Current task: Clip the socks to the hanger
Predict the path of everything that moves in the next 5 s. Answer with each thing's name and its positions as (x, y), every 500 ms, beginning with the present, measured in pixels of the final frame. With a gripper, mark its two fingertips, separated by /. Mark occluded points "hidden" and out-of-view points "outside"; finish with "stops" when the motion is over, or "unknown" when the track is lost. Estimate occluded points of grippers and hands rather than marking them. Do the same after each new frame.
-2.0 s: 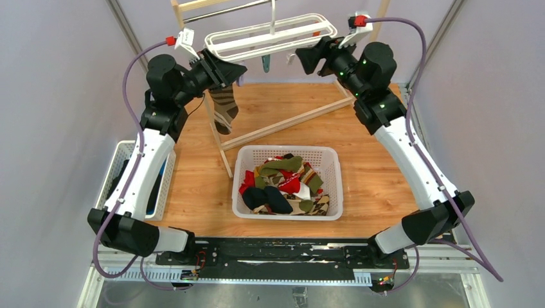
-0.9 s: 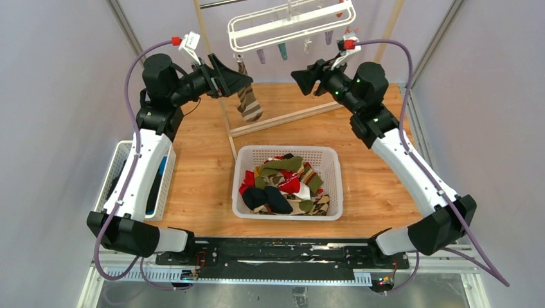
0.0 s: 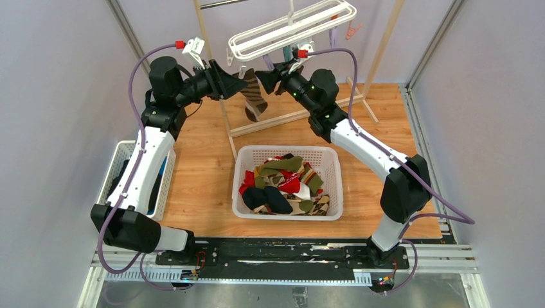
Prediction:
white clip hanger: (292, 31) (288, 29) (289, 28) (289, 27) (291, 26) (290, 27) (286, 28) (281, 30) (281, 32) (270, 35) (275, 34)
brown striped sock: (254, 94) (253, 94) (247, 94) (240, 88) (240, 89) (240, 92) (242, 100) (241, 104) (242, 105) (251, 101) (242, 103)
robot's left gripper: (239, 81)/(246, 82) (238, 80)/(245, 80) (238, 80)/(244, 80) (238, 80)/(243, 80) (233, 79)/(239, 79) (230, 78)/(236, 78) (229, 77)/(235, 78) (230, 77)/(239, 77) (235, 72)/(243, 72) (240, 68)/(250, 69) (220, 85)/(234, 86)
robot's right gripper: (256, 71)/(266, 65) (258, 66)/(266, 61) (257, 69)/(267, 63) (250, 71)/(264, 64) (248, 72)/(263, 67) (246, 63)/(260, 59) (250, 61)/(253, 60) (248, 65)/(251, 63) (251, 70)/(254, 68) stops

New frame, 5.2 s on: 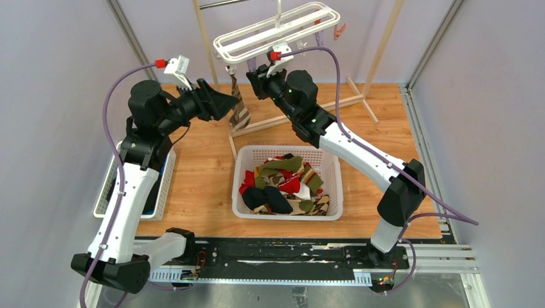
brown striped sock: (238, 104) (242, 109) (240, 106) (235, 100) (235, 96) (236, 92) (236, 89) (233, 95) stops
robot's left gripper: (226, 95)/(239, 97) (245, 69)/(258, 67) (245, 60)/(255, 58) (245, 60)/(255, 57) (247, 57)/(256, 53) (247, 55)/(254, 52) (243, 53)/(248, 50) stops
robot's right gripper: (247, 73)/(250, 72) (250, 71)/(253, 70) (247, 70)/(250, 69) (246, 72)/(249, 71) (244, 72)/(247, 70) (242, 72)/(247, 70) (265, 89)/(278, 83) (267, 85)/(278, 82) (248, 65)/(258, 63) (250, 69)/(260, 66) (237, 66)/(245, 63)

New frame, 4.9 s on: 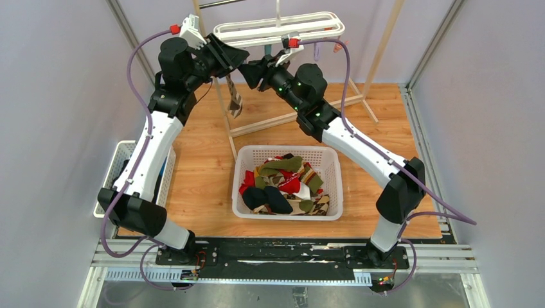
robot's right gripper: (238, 66)/(247, 62) (238, 65)/(241, 64) (239, 66)/(241, 65) (240, 66)/(242, 65) (239, 67)/(241, 66) (239, 67)/(241, 66) (238, 67)/(241, 66) (236, 73)/(249, 68) (268, 102)/(277, 98) (272, 160)/(284, 152) (280, 174)/(292, 166)

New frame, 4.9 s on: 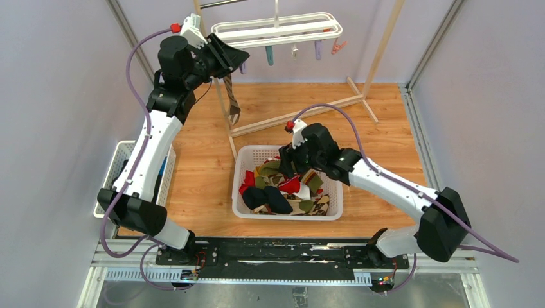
green striped sock with orange toe: (290, 169) (290, 169) (288, 169) (284, 170) (274, 177) (264, 184) (269, 182) (272, 180) (273, 177) (264, 151) (253, 116)
robot's left gripper: (242, 56)/(247, 53) (253, 54)/(257, 52) stops
robot's right gripper: (279, 169)/(292, 161) (286, 164)/(286, 164) (280, 165)/(294, 156) (283, 161)/(284, 160) (283, 143)/(284, 143) (258, 189)/(267, 179) (293, 171)/(307, 174) (301, 171)/(309, 179) (303, 161)/(303, 161) (269, 108)/(270, 108) (253, 93)/(253, 93)

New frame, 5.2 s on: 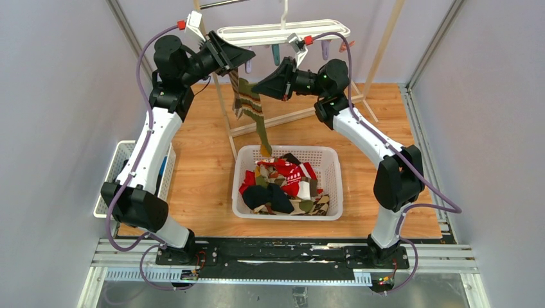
robot's right gripper: (252, 88)/(252, 88) (253, 79)/(253, 79) (254, 76)/(254, 75) (253, 79)/(253, 79) (253, 77)/(254, 77) (254, 73)/(254, 73) (254, 77)/(254, 77) (256, 78)/(256, 78) (260, 80)/(260, 80) (254, 77)/(254, 77) (251, 73)/(251, 73)

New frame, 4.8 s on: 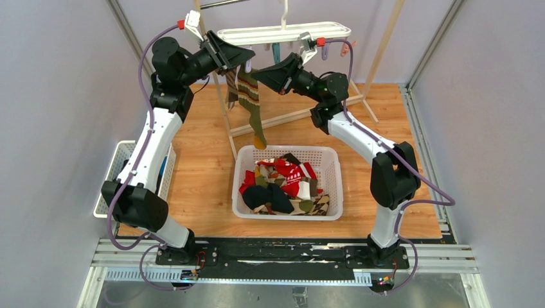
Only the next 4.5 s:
brown striped sock: (232, 86) (231, 85) (230, 85) (230, 84) (230, 84) (230, 84) (230, 84) (234, 86) (246, 93) (252, 105)
green striped sock with orange toe: (251, 103) (248, 104) (246, 104) (247, 102) (249, 102) (253, 100) (253, 98) (256, 96) (261, 96) (258, 106)
robot's left gripper: (252, 54)/(254, 52) (252, 54)/(254, 52) (252, 54)/(254, 52) (251, 54)/(253, 52) (252, 54)/(253, 52) (252, 54)/(253, 52) (252, 54)/(253, 52) (252, 54)/(253, 52) (251, 59)/(257, 52) (238, 88)/(245, 80)
robot's right gripper: (252, 73)/(252, 73) (249, 77)/(249, 76) (247, 79)/(247, 78) (249, 75)/(249, 75) (252, 73)/(252, 73) (254, 69)/(254, 69) (256, 66)/(256, 66) (258, 65)/(258, 65) (258, 66)/(258, 66) (264, 79)/(266, 76)

